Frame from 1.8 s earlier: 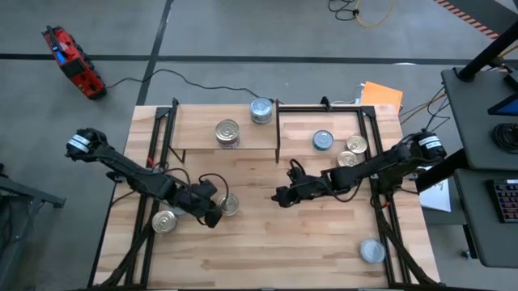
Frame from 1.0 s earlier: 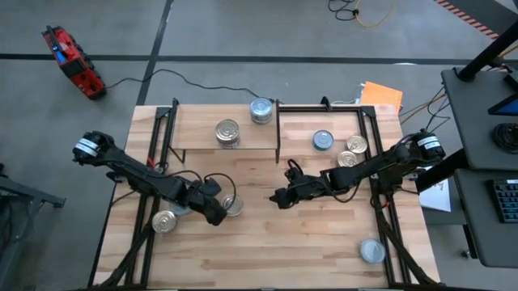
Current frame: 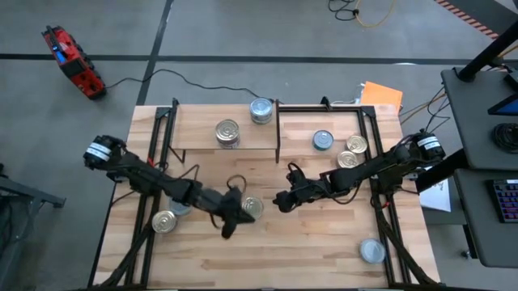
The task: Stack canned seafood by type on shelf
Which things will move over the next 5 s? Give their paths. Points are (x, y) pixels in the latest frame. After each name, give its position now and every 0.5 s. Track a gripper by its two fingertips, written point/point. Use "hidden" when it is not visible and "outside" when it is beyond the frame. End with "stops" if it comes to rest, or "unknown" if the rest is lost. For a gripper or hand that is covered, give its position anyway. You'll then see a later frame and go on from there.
robot's left gripper: (255, 221)/(255, 221) (245, 214)/(245, 214) (247, 213)/(247, 213) (245, 215)/(245, 215) (244, 215)/(244, 215) (243, 214)/(243, 214) stops
robot's right gripper: (273, 202)/(278, 199) (273, 201)/(278, 199) (264, 205)/(270, 203) (264, 207)/(270, 205) (263, 208)/(269, 206) (262, 208)/(271, 204) (262, 208)/(271, 203) (260, 210)/(269, 205) (257, 210)/(266, 205) (255, 211)/(261, 202) (253, 202)/(257, 186)

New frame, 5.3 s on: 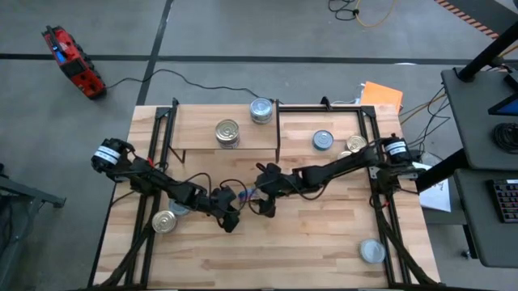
gold can with purple label: (245, 197) (244, 198) (244, 198) (246, 196) (251, 196) (256, 196) (257, 183) (253, 171) (248, 166) (246, 165) (243, 166)
robot's left gripper: (240, 214)/(240, 214) (240, 214)/(240, 214) (234, 215)/(234, 215) (239, 205)/(239, 205) (240, 203)/(240, 203) (243, 205)/(243, 205) (246, 196)/(246, 196) (233, 164)/(233, 164) (238, 164)/(239, 176) (234, 153)/(238, 168) (236, 158)/(238, 172)
robot's right gripper: (252, 202)/(255, 186) (250, 206)/(252, 190) (249, 205)/(249, 188) (250, 205)/(249, 187) (253, 209)/(251, 195) (257, 207)/(256, 198) (260, 189)/(261, 181) (249, 173)/(250, 165) (248, 172)/(248, 163) (247, 171)/(247, 161) (243, 172)/(243, 162)

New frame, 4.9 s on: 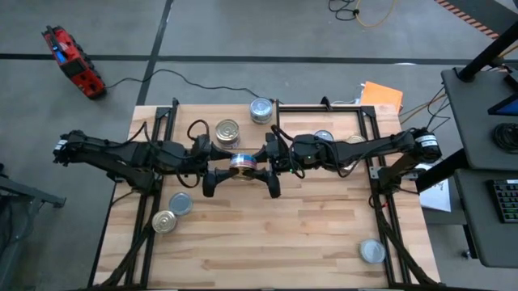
gold can with purple label: (243, 166) (243, 166) (210, 133) (190, 130) (192, 135) stops
robot's left gripper: (236, 156)/(239, 171) (236, 160)/(238, 169) (203, 134)/(209, 137) (181, 136)/(187, 134) (182, 141)/(189, 138) (188, 147)/(193, 143) (187, 144)/(193, 139) (186, 145)/(195, 136) (186, 142)/(197, 135) (188, 126)/(200, 130) (202, 125)/(212, 132)
robot's right gripper: (244, 172)/(244, 162) (244, 173)/(244, 163) (248, 162)/(251, 146) (249, 164)/(252, 147) (249, 164)/(253, 147) (249, 164)/(253, 147) (249, 164)/(253, 148) (250, 164)/(253, 148) (252, 165)/(256, 150) (273, 172)/(280, 163) (304, 154)/(310, 148)

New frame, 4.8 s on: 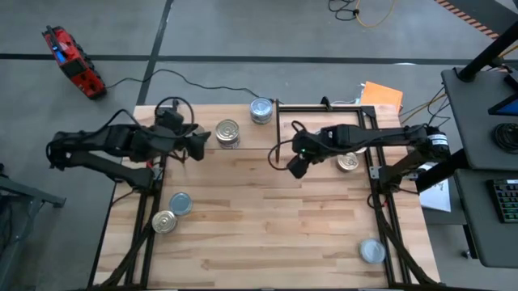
light blue can: hidden (322, 141) (322, 141) hidden hidden hidden hidden hidden (284, 196) stops
robot's left gripper: (200, 126)/(211, 133) (201, 123)/(210, 129) (193, 109)/(202, 114) (194, 108)/(204, 114) (198, 109)/(208, 115) (210, 118)/(220, 124) (226, 154)/(233, 164) (226, 168)/(232, 178) (235, 180)/(240, 190) (254, 204)/(254, 205) (271, 215)/(271, 215)
robot's right gripper: (295, 163)/(302, 156) (315, 143)/(318, 141) (322, 139)/(322, 139) (322, 145)/(322, 145) (314, 160)/(314, 160) (289, 196)/(289, 196) (295, 188)/(295, 188) (312, 182)/(313, 182) (294, 187)/(294, 187) (301, 189)/(301, 189) (302, 184)/(302, 184)

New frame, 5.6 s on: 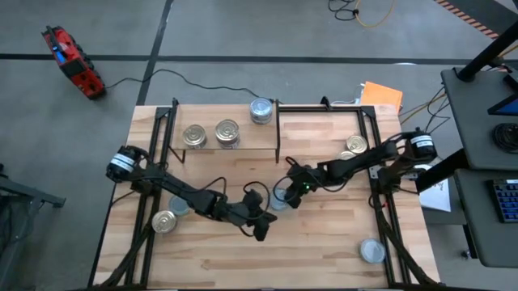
light blue can: (279, 200) (275, 204) (271, 208) (270, 209) (270, 209) (270, 210) (268, 210) (264, 211) (272, 209) stops
robot's left gripper: (277, 218)/(277, 218) (266, 217)/(266, 217) (260, 212)/(260, 212) (261, 211)/(261, 211) (264, 210)/(264, 210) (263, 212)/(263, 212) (262, 213)/(262, 213) (260, 213)/(260, 213) (264, 214)/(264, 214) (265, 218)/(265, 218) (263, 222)/(263, 222)
robot's right gripper: (286, 191)/(286, 191) (288, 199)/(288, 198) (285, 199)/(285, 199) (283, 200)/(287, 198) (282, 201)/(288, 197) (280, 203)/(287, 198) (280, 204)/(287, 198) (278, 205)/(285, 199) (274, 209)/(282, 203) (275, 211)/(284, 204) (273, 213)/(280, 205)

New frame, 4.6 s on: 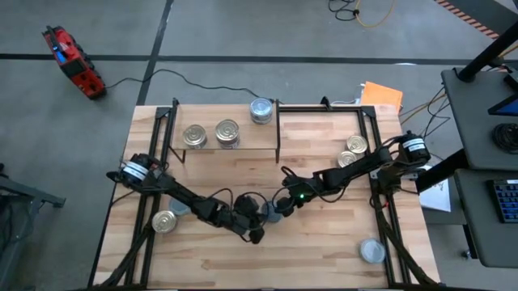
light blue can: (272, 212) (270, 211) (264, 205) (266, 202) (265, 203) (264, 203) (269, 204) (264, 190) (259, 168) (263, 139) (259, 137)
robot's left gripper: (264, 220)/(264, 220) (263, 221)/(263, 221) (262, 222)/(262, 222) (262, 222)/(262, 222) (262, 221)/(262, 221) (262, 222)/(262, 222) (255, 224)/(255, 224) (252, 209)/(252, 209) (240, 201)/(240, 201) (232, 196)/(232, 196) (224, 192)/(224, 192)
robot's right gripper: (275, 211)/(284, 204) (273, 214)/(279, 205) (275, 214)/(277, 206) (275, 209)/(275, 193) (271, 211)/(269, 194) (267, 208)/(266, 200) (272, 207)/(272, 201) (271, 191)/(273, 186) (265, 168)/(267, 167) (269, 140)/(273, 140) (264, 136)/(268, 136)

